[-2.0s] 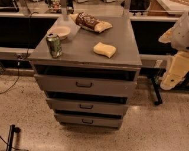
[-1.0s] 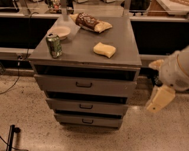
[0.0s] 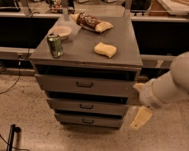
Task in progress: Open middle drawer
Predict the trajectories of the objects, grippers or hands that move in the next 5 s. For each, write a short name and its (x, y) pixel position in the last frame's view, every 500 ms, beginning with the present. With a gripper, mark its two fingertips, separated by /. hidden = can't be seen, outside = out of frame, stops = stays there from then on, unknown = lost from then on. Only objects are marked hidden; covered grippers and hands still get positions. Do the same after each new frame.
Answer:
robot gripper: (133, 86)/(133, 127) (128, 95)/(128, 135) (122, 95)/(123, 134) (111, 98)/(114, 135) (96, 103)/(102, 137) (98, 103)/(103, 136) (99, 104)/(104, 136) (103, 101)/(107, 133) (105, 99)/(110, 129) (107, 98)/(111, 127) (107, 99)/(111, 127)

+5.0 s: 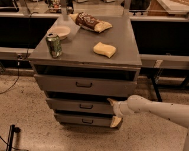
gray drawer with black handle: (87, 104) (87, 104) (87, 104) (87, 104) (86, 107) (85, 110) (85, 114) stops
robot gripper: (107, 99)/(111, 127) (109, 99)/(112, 126) (110, 99)/(112, 126) (110, 102)/(111, 121) (108, 107)/(109, 121) (104, 110)/(106, 127) (100, 106)/(105, 136) (98, 104)/(104, 136) (99, 102)/(102, 134) (99, 104)/(99, 122) (97, 108)/(97, 113)

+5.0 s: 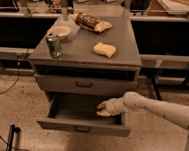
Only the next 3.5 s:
gray drawer with black handle: (85, 114) (85, 114) (85, 114) (85, 114) (85, 114) (84, 118) stops
robot gripper: (97, 108)/(97, 113) (97, 111)/(96, 114) (95, 114)/(95, 116) (92, 117)/(92, 118) (89, 120)/(89, 121) (88, 124)/(88, 126) (88, 126)/(88, 127) (88, 124)/(89, 126)

